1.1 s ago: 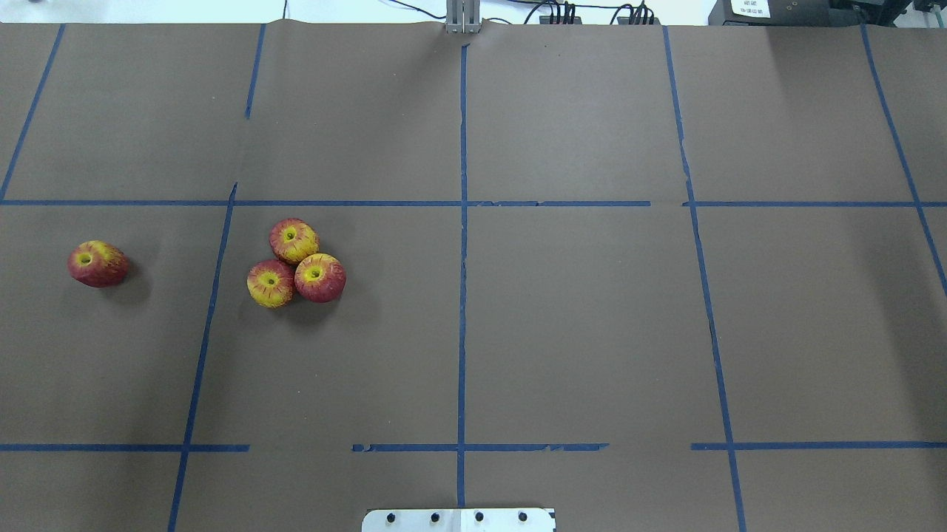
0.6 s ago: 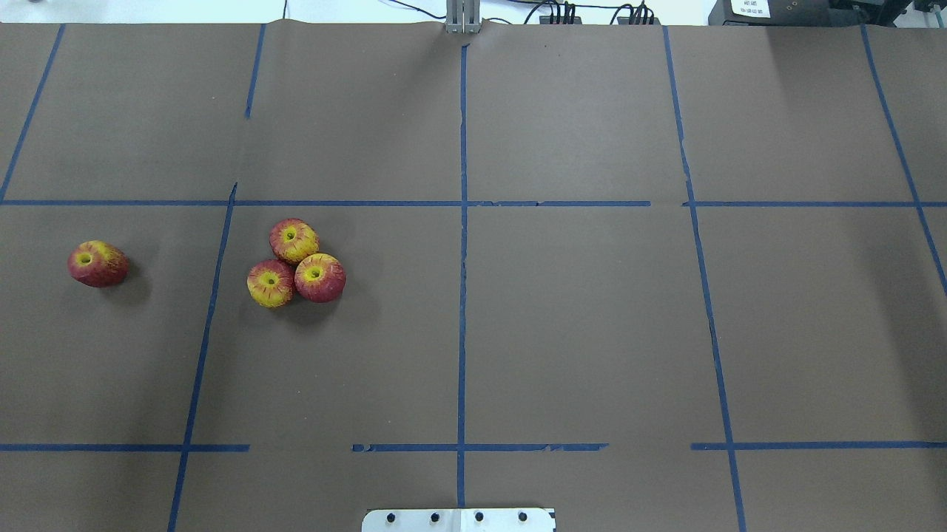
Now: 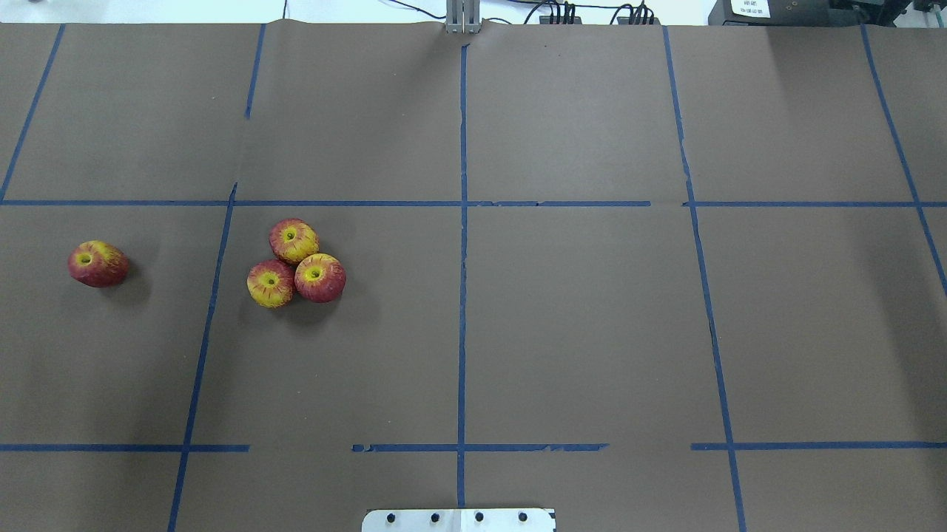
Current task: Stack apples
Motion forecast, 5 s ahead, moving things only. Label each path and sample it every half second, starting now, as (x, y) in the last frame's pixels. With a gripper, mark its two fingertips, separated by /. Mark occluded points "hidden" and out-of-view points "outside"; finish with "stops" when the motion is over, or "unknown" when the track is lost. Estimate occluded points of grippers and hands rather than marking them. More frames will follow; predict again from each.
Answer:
red-yellow apple: (98, 265) (98, 265) (98, 265) (98, 265) (98, 265) (99, 265) (107, 262) (141, 245) (203, 224) (252, 235) (271, 242)
black robot gripper: outside outside (83, 233)/(23, 252) (104, 242)/(50, 261) (120, 250)/(70, 267) (126, 257)/(78, 269) (134, 255)/(85, 266) (168, 235)/(116, 249) (229, 210)/(175, 228) (277, 221)/(225, 241) (296, 227)/(244, 248)

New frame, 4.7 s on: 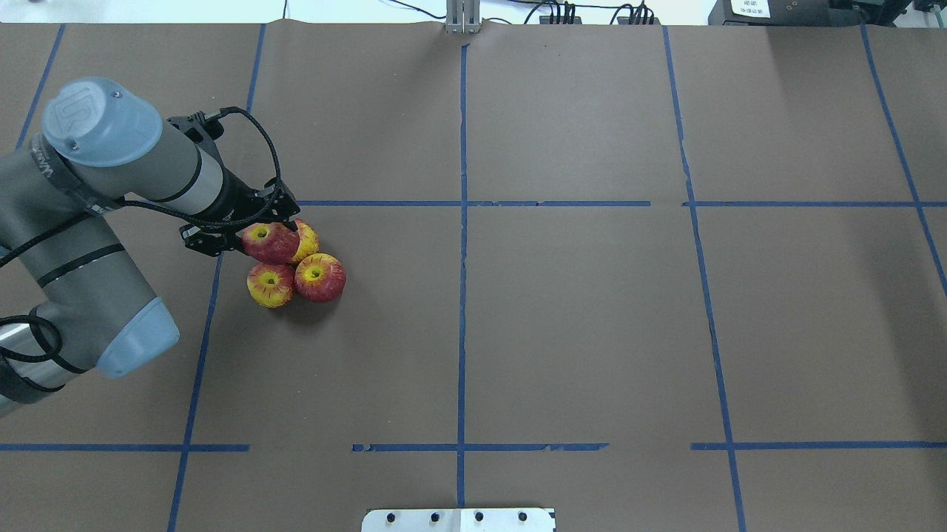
red-yellow apple: (269, 239) (272, 243) (275, 249) (277, 255) stops
black robot gripper: (294, 225)/(243, 245) (297, 229)/(245, 249) (300, 235)/(248, 255) (303, 241)/(251, 261) (308, 239)/(247, 267) (300, 221)/(240, 255) outside outside outside outside outside

